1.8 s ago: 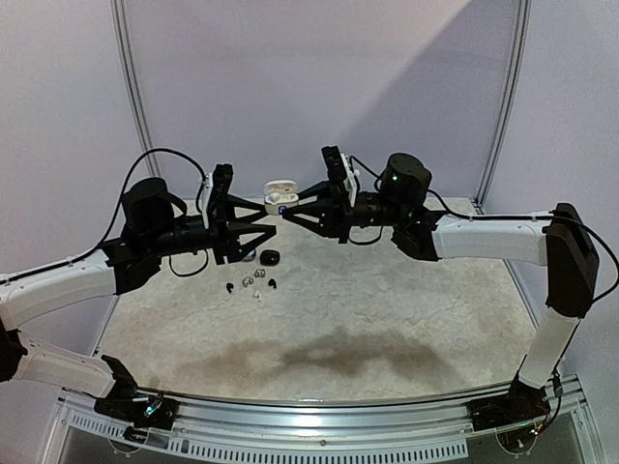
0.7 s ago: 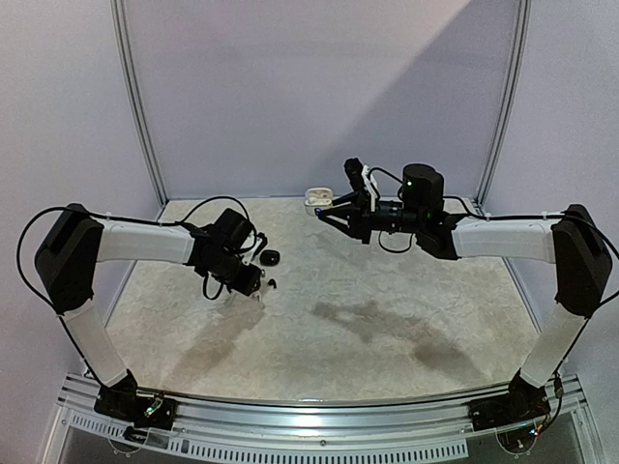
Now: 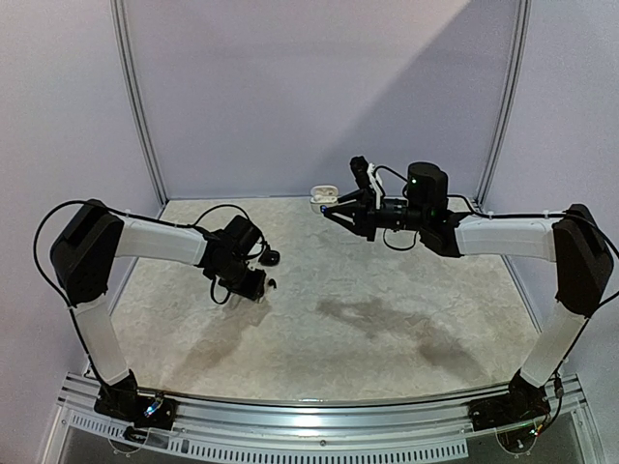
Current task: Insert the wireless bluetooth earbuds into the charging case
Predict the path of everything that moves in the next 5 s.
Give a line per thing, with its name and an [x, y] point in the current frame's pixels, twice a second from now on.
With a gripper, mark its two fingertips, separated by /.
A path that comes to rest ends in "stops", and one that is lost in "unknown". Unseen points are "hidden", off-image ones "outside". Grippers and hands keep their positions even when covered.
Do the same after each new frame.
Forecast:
white charging case: [325, 200] [327, 202] [333, 207] [344, 212] [340, 200] [335, 189] [287, 200] [268, 201] [264, 208] stops
white earbud: [258, 298] [260, 300] [282, 310] [311, 310] [315, 311] stops
robot's left gripper: [252, 290]/[262, 293] [258, 293]/[264, 295] [282, 307]/[286, 309] [312, 307]/[318, 309] [302, 303]/[319, 310] [280, 271]/[296, 285] [249, 216]/[259, 238] [244, 213]/[250, 229] [254, 220]/[259, 234] [257, 217]/[260, 226] [260, 220]/[263, 229]
robot's right gripper: [327, 211]/[329, 206] [329, 213]/[331, 208] [335, 220]/[338, 213] [351, 226]/[353, 220] [352, 225]/[354, 219] [336, 203]/[338, 196] [286, 215]/[286, 207] [271, 217]/[271, 208] [269, 224]/[268, 216] stops

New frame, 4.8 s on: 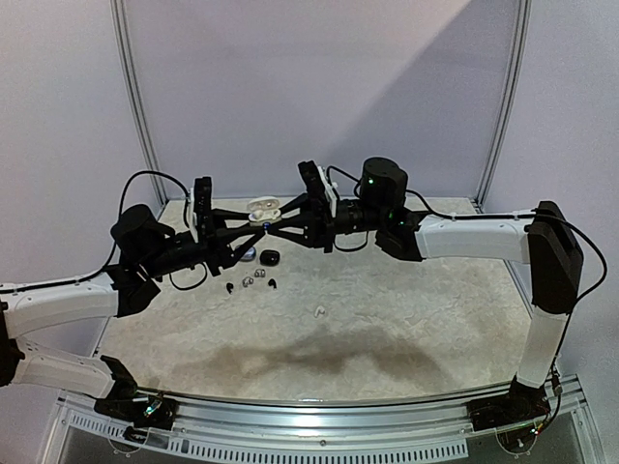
white charging case: [264, 213] [258, 211] [252, 210] [244, 215] [242, 217] [242, 217] [243, 218] stops
white earbud: [318, 311] [318, 311] [318, 311] [318, 311] [318, 311] [315, 311] [312, 308] [309, 303] [306, 299] [312, 299] [315, 299]
robot's left gripper: [259, 218]/[263, 230] [260, 221]/[263, 228] [247, 218]/[251, 223] [237, 225]/[242, 230] [237, 225]/[242, 230] [237, 226]/[242, 231] [238, 226]/[242, 231] stops
robot's right gripper: [269, 229]/[268, 220] [269, 229]/[268, 220] [283, 226]/[292, 215] [326, 289]/[333, 284] [330, 311]/[334, 307] [325, 310]/[327, 307] [317, 309]/[320, 305] [312, 303]/[313, 300] [306, 296]/[308, 293] [302, 284]/[306, 281] [309, 301]/[317, 287]

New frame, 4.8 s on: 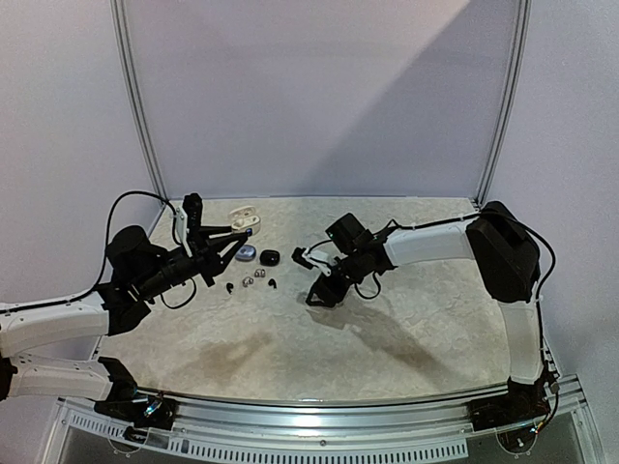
white earbud: [315, 299] hidden hidden hidden [337, 343] [337, 348] [336, 344] [334, 336] stops
robot's right gripper: [309, 301]/[318, 287] [307, 296]/[313, 284] [307, 301]/[311, 292] [309, 306]/[310, 302] [327, 330]/[327, 327] [340, 347]/[339, 344] [336, 342]/[335, 336] [331, 333]/[331, 323] [320, 323]/[321, 314] [325, 316]/[325, 315] [327, 326]/[327, 325]

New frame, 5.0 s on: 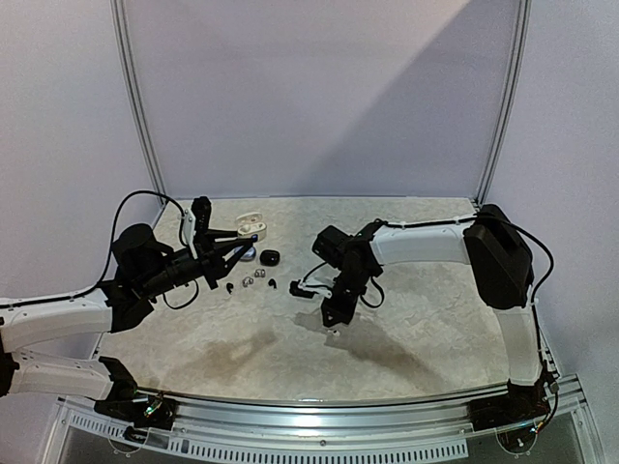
white earbud: [333, 333] [334, 339] [336, 340] [338, 341] [339, 341] [339, 341] [339, 342] [335, 343] [329, 346] [326, 342] [323, 340]
robot's left gripper: [245, 235]/[249, 240] [245, 235]/[250, 240] [245, 235]/[250, 240] [245, 235]/[249, 241] [241, 240]/[245, 246] [241, 241]/[245, 247] [241, 242]/[245, 248] [241, 242]/[246, 248] stops
robot's right gripper: [327, 325]/[327, 325] [330, 337]/[330, 336] [324, 341]/[324, 339] [324, 303]/[330, 296] [346, 324]/[356, 319] [347, 334]/[355, 331] [346, 337]/[352, 335] [341, 339]/[347, 337] [330, 341]/[336, 338] [324, 348]/[333, 341] [319, 347]/[327, 339]

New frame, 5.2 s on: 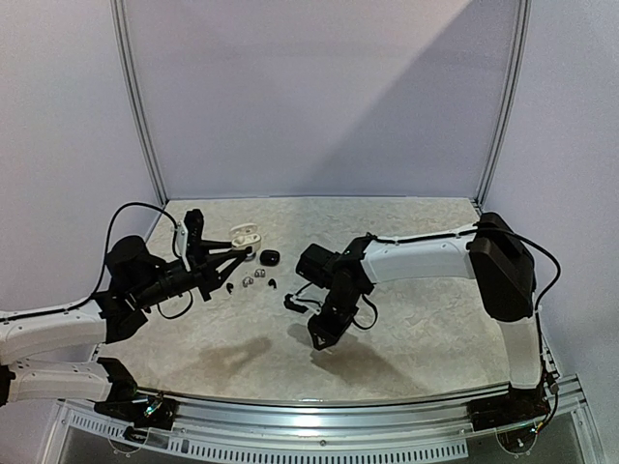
white charging case: [246, 238] [244, 239] [243, 240] [243, 242] [245, 243] [246, 245] [245, 245] [246, 247] [249, 249] stops
white earbud: [320, 341] hidden hidden hidden hidden hidden hidden [385, 293] stops
robot's left gripper: [240, 246]/[244, 252] [238, 247]/[242, 254] [238, 248]/[242, 254] [238, 248]/[242, 254] [239, 249]/[243, 256] [240, 252]/[244, 259] [240, 253]/[244, 260] [239, 253]/[244, 259] [243, 255]/[246, 262] stops
robot's right gripper: [317, 348]/[324, 340] [324, 345]/[330, 338] [330, 340]/[333, 336] [386, 290]/[389, 287] [392, 287]/[396, 284] [385, 289]/[391, 285] [377, 292]/[384, 286] [362, 290]/[383, 276] [378, 272]/[399, 262] [379, 291]/[393, 283] [381, 290]/[389, 285]

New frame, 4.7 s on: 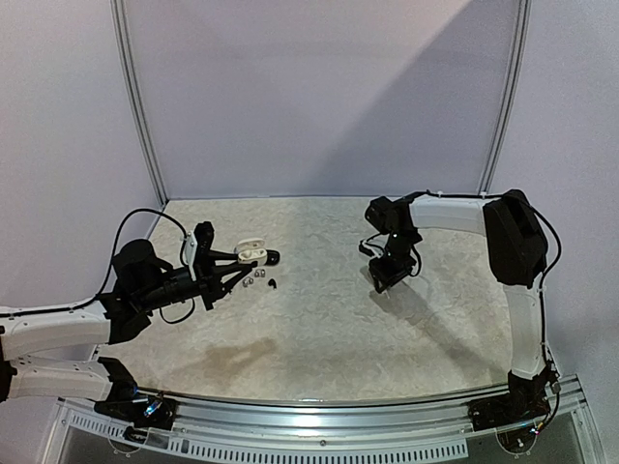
white charging case: [251, 252] [251, 252] [251, 250] [251, 240] [251, 229] [255, 226] stops
white earbud: [385, 293] [386, 290] [383, 284] [331, 252] [269, 214] [259, 217] [258, 218] [258, 219] [256, 220] [254, 222] [251, 222]
robot's left gripper: [246, 259]/[249, 266] [246, 259]/[249, 266] [245, 257]/[249, 264] [242, 245]/[246, 252] [246, 235]/[250, 243] [251, 233]/[256, 240] stops
robot's right gripper: [379, 290]/[390, 284] [382, 290]/[388, 286] [380, 283]/[385, 280] [307, 186]/[312, 180] [266, 206]/[269, 198] [260, 216]/[263, 208] [262, 217]/[265, 209] [262, 218]/[264, 209] [258, 220]/[262, 206] [257, 221]/[262, 204] [250, 216]/[257, 195]

